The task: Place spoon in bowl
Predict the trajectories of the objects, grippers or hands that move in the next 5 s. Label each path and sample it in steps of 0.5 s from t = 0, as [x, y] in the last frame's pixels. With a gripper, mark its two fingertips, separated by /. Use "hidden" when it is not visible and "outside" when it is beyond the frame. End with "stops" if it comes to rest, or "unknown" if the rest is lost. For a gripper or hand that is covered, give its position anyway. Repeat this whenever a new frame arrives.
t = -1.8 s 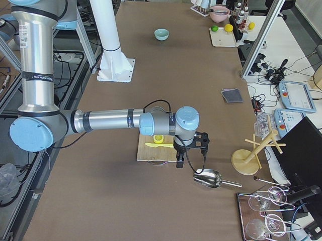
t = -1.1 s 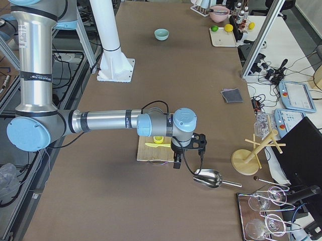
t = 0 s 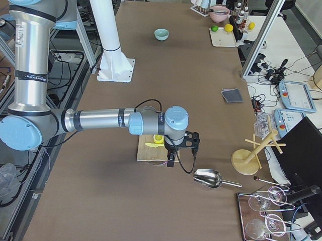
right gripper: [170, 167]/[171, 164] [168, 168]/[168, 164] [172, 164]/[172, 161] [176, 161]/[177, 158] [180, 154]/[180, 151] [182, 145]/[183, 142] [185, 137]/[185, 134] [186, 132]/[186, 129] [187, 127]/[188, 124] [188, 124]/[189, 121] [189, 121]/[190, 119]
left gripper: outside outside outside outside outside outside [172, 28]/[172, 26] [168, 30]/[168, 28] [165, 32]/[165, 30] [164, 32]/[164, 30] [167, 33]/[167, 31]

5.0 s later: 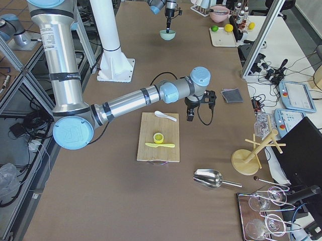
pale green bowl: [168, 35] [177, 47] [182, 57] [181, 61] [181, 65] [180, 68] stops
white spoon: [165, 116] [165, 116] [165, 116] [165, 116] [165, 116] [165, 116] [165, 116] [165, 116] [165, 116] [166, 112] [169, 104]
right gripper: [189, 121]/[190, 118] [186, 119]/[186, 116] [182, 117]/[183, 115] [178, 117]/[179, 114] [174, 116]/[175, 113] [171, 118]/[172, 114] [169, 122]/[170, 118] [167, 122]/[168, 119] [166, 123]/[167, 120] [167, 118]/[168, 115] [170, 109]/[171, 106]
left gripper: [168, 33]/[168, 32] [176, 45]/[176, 43] [181, 53]/[181, 51] [182, 55]/[182, 53] [183, 56]/[183, 54] [185, 54]/[185, 52] [190, 47]/[190, 45] [189, 47]/[189, 45] [189, 47]/[189, 45] [190, 46]/[190, 44] [191, 44]/[191, 42]

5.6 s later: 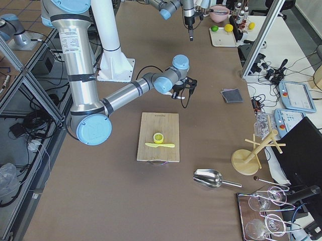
white spoon: [173, 95] [181, 75] [184, 67] stops
right gripper: [174, 99]/[175, 96] [184, 77]/[184, 75] [187, 69]/[187, 66] [187, 68]/[187, 66] [187, 68]/[186, 65] [190, 67]/[190, 65] [196, 67]/[195, 64] [201, 104]/[203, 102] [200, 137]/[203, 134] [188, 161]/[189, 158] [187, 163]/[187, 160]
left gripper: [192, 41]/[192, 39] [196, 22]/[196, 20] outside outside outside outside outside outside outside outside outside

